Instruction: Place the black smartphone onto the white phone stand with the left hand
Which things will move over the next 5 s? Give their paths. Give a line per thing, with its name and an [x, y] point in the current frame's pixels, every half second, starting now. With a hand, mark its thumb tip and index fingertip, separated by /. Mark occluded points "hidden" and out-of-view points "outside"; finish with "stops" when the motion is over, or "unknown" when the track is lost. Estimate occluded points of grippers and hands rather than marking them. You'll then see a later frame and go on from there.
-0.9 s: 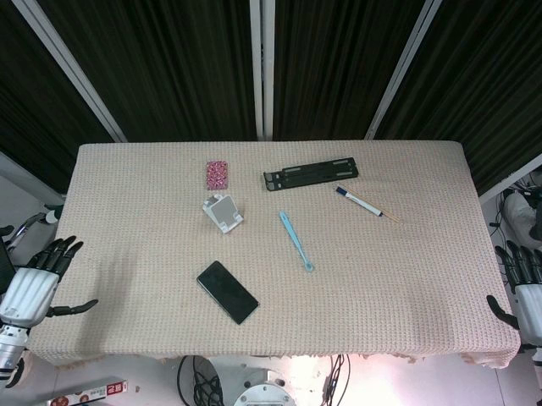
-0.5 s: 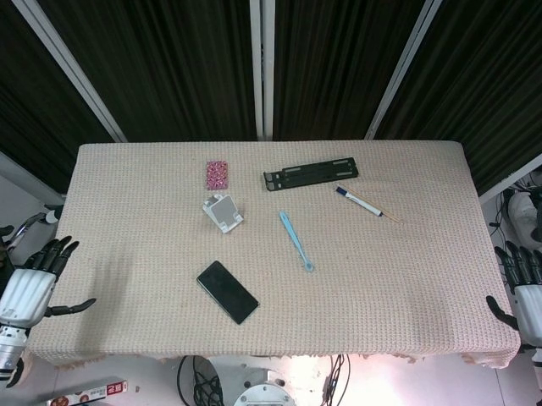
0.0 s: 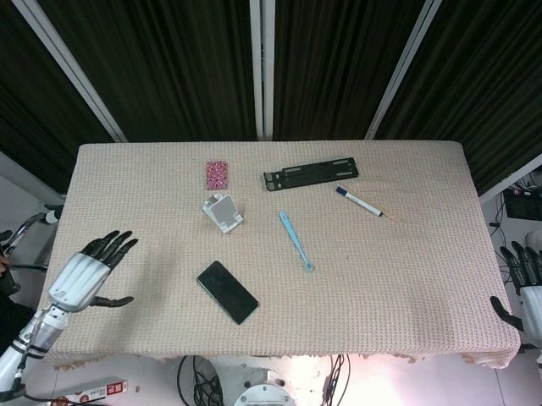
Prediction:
black smartphone: [228, 292] [228, 292] [228, 292] [228, 292] [228, 292] [227, 293] [226, 293] [227, 293] [228, 291] [224, 287] [211, 249]
left hand: [133, 299]/[137, 240] [190, 299]/[235, 269] [202, 306]/[245, 281] [211, 305]/[251, 283] [213, 303]/[248, 282] [214, 303]/[245, 283] [214, 304]/[245, 283] [215, 304]/[245, 282] [216, 304]/[245, 280] [213, 299]/[243, 277] [205, 263]/[234, 244]
right hand: [492, 297]/[501, 247] [509, 301]/[524, 251] [510, 302]/[526, 252] [512, 303]/[529, 253] [512, 304]/[528, 253] [511, 306]/[526, 255] [511, 306]/[524, 255] [511, 307]/[523, 256] [509, 307]/[521, 256] [511, 308]/[523, 257] [513, 306]/[527, 256]

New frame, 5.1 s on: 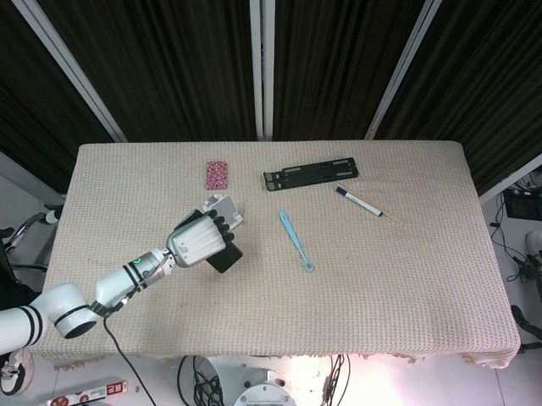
black smartphone: [208, 241] [221, 210] [222, 199] [216, 197] [221, 202] stops
left hand: [203, 255]/[232, 238] [218, 226]/[248, 213] [218, 215]/[250, 204] [213, 214]/[243, 202] [218, 218]/[247, 206] [218, 217]/[248, 205] [218, 218]/[248, 204] [216, 219]/[245, 205] [216, 218]/[246, 204] [217, 218]/[253, 204] [212, 221]/[250, 201]
right hand: [513, 306]/[528, 255] [517, 307]/[535, 257] [520, 307]/[538, 258] [522, 308]/[540, 260] [522, 310]/[540, 261] [524, 310]/[540, 261] stops

